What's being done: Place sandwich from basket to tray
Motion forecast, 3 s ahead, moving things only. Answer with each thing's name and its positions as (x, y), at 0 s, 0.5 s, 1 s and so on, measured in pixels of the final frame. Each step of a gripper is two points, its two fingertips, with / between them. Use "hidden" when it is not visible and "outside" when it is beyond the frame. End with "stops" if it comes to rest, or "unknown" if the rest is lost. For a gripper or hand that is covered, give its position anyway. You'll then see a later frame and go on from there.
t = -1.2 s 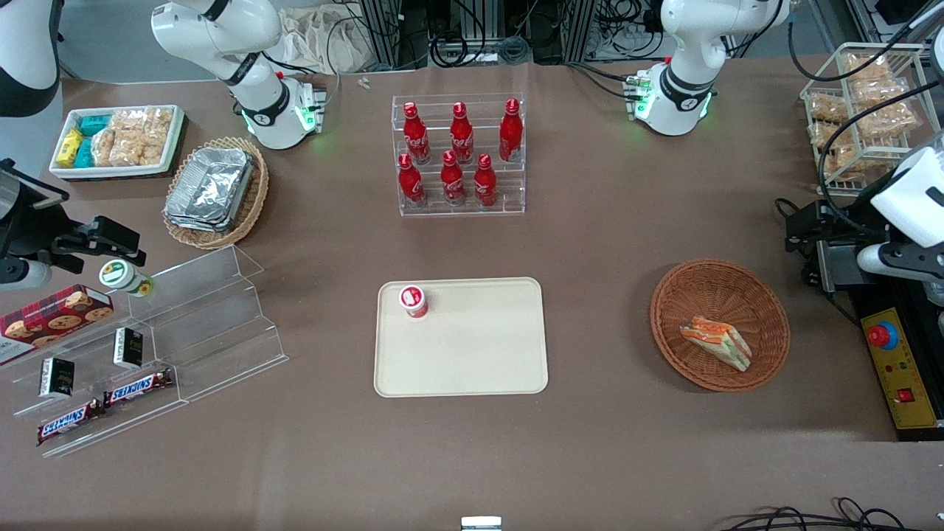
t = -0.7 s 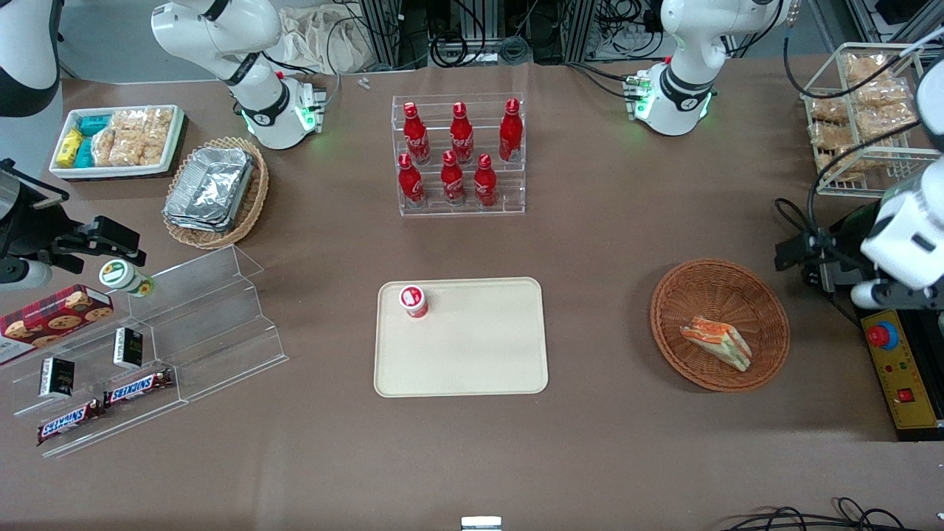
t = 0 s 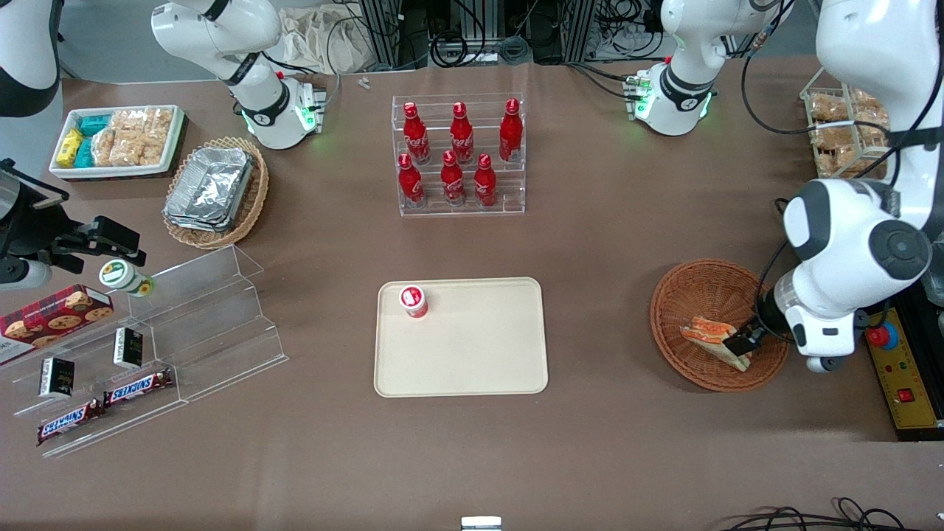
wrapped sandwich: (718, 342) (718, 342) (721, 340) (730, 326) (624, 321) (538, 332) (517, 339)
right gripper: (737, 333)/(727, 350) (733, 339)/(718, 358) (735, 337)/(721, 351) (742, 322)/(730, 337) (636, 317)/(620, 327) (550, 333)/(529, 336) (530, 341)/(504, 341)

